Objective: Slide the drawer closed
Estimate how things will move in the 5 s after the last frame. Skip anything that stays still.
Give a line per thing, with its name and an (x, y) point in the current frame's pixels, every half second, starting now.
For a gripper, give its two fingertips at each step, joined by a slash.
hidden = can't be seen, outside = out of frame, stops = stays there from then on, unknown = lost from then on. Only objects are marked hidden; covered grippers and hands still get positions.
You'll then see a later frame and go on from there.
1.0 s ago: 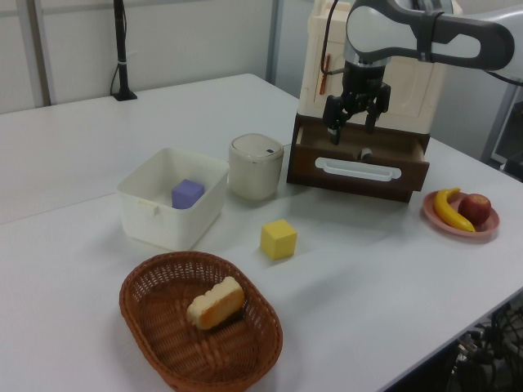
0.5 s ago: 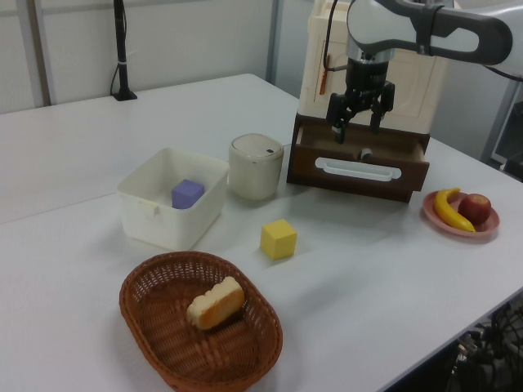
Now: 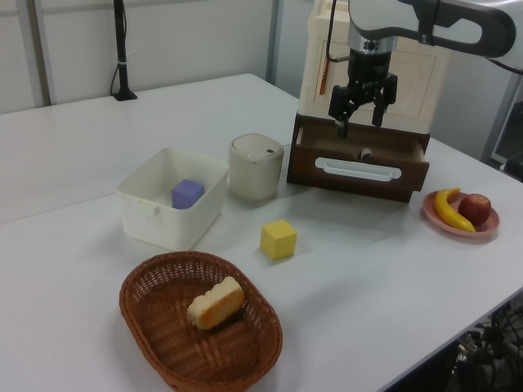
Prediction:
brown drawer with white handle: (360, 158) (360, 158) (360, 158) (360, 158) (360, 158) (360, 156) (360, 149) (360, 142) (360, 139) stops
gripper: (376, 126)/(344, 136) (363, 139)/(349, 142) (333, 161)/(333, 161) (331, 177)/(331, 177) (330, 185)/(330, 185) (337, 178)/(336, 178) (343, 171)/(343, 171) (345, 164)/(345, 164) (347, 161)/(347, 160) (348, 159)/(348, 158) (348, 155)/(348, 155)

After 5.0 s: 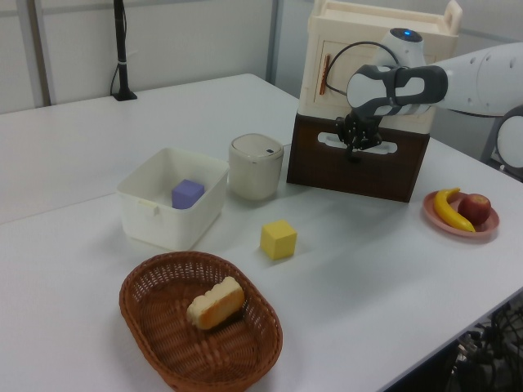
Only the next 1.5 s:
gripper: (348, 155)/(348, 155) (330, 163)/(329, 163) (305, 165)/(302, 165) (338, 136)/(308, 144)

